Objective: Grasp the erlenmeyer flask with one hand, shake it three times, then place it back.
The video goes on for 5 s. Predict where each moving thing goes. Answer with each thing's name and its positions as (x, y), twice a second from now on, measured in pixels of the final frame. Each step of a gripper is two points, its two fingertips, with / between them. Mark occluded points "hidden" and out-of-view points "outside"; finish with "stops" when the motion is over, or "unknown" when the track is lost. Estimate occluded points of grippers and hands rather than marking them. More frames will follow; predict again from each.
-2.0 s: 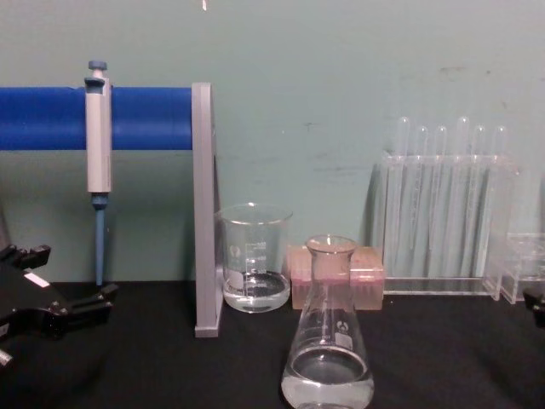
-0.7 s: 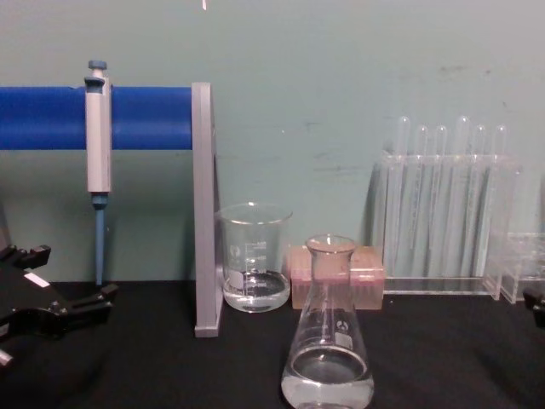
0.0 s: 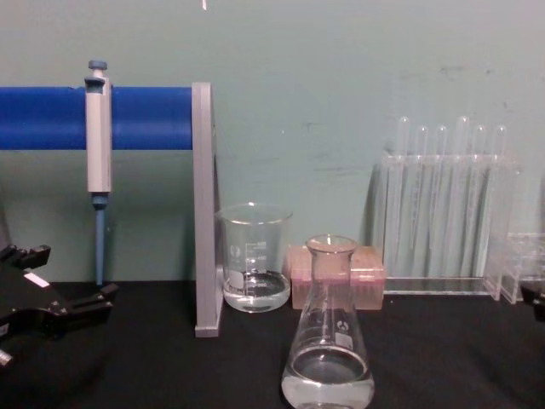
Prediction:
robot's right gripper: (528, 288)/outside (516, 281)/outside (476, 283)/(526, 248) (433, 285)/(476, 250) (402, 286)/(441, 250) (374, 289)/(411, 250) (345, 288)/(382, 250) (315, 287)/(354, 250) (300, 286)/(340, 251) (294, 289)/(334, 255) (294, 289)/(335, 254)

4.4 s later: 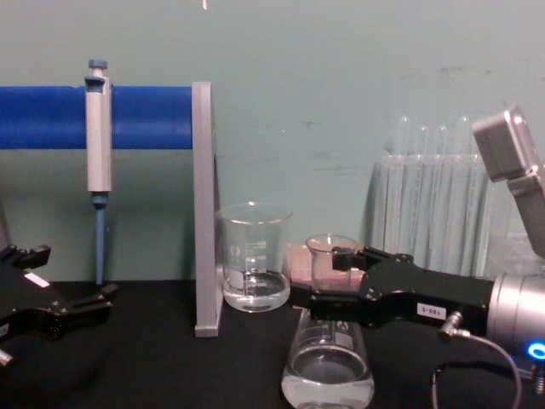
glass erlenmeyer flask: (328, 332) (328, 332) (328, 332) (328, 332) (330, 332) (330, 325) (331, 282) (345, 251) (349, 239) (336, 243) (305, 256)
robot's right gripper: (293, 288)/(334, 254) (294, 289)/(335, 255) (295, 287)/(334, 255) (303, 279)/(325, 261) (305, 278)/(324, 262) (306, 270)/(325, 255) (311, 219)/(331, 207) (329, 174)/(353, 164) (329, 178)/(353, 168) (319, 177)/(343, 166) (274, 191)/(297, 177)

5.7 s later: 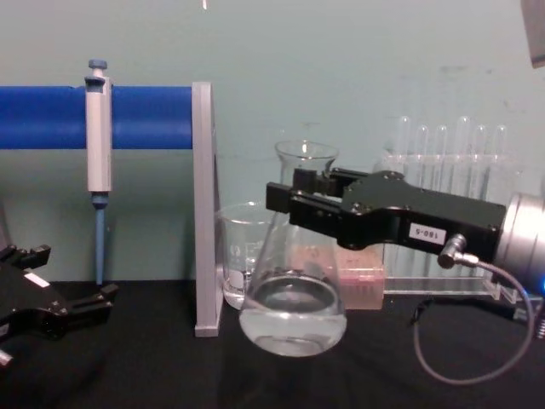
glass erlenmeyer flask: (297, 256) (353, 233) (429, 221) (472, 218) (443, 222) (383, 231) (324, 245) (324, 242) (362, 227) (397, 223) (432, 223)
robot's right gripper: (272, 190)/(294, 175) (329, 171)/(353, 159) (411, 161)/(438, 152) (463, 159)/(492, 151) (441, 163)/(469, 154) (350, 168)/(376, 157) (289, 181)/(313, 166) (272, 183)/(297, 168) (327, 166)/(352, 154) (429, 159)/(456, 150) (479, 161)/(508, 153)

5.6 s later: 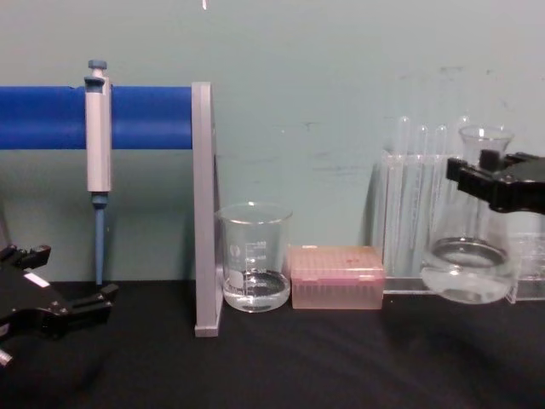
glass erlenmeyer flask: (474, 222) (408, 231) (357, 246) (342, 253) (340, 256) (338, 269) (332, 291) (324, 309) (316, 319) (308, 330) (304, 335)
robot's right gripper: (455, 164)/(483, 155) (386, 169)/(411, 159) (327, 184)/(351, 172) (316, 188)/(340, 176) (318, 189)/(341, 177) (314, 210)/(336, 198) (306, 235)/(327, 221) (297, 251)/(317, 237) (285, 265)/(305, 249) (279, 276)/(298, 260) (278, 281)/(298, 266)

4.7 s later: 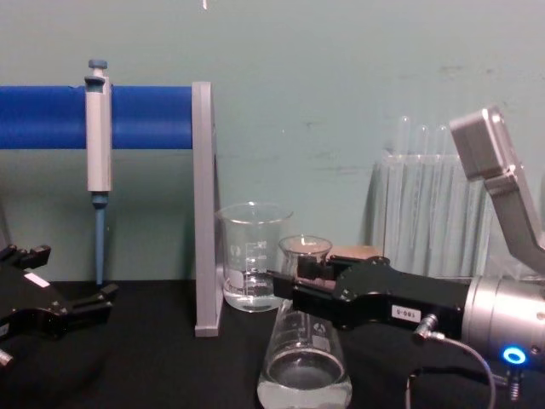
robot's right gripper: (278, 278)/(298, 263) (277, 282)/(297, 267) (277, 283)/(297, 269) (274, 288)/(300, 269) (267, 295)/(309, 263) (266, 294)/(309, 262) (286, 292)/(326, 261) (355, 299)/(393, 270) (412, 261)/(459, 239) (404, 274)/(454, 253) (397, 285)/(448, 266)

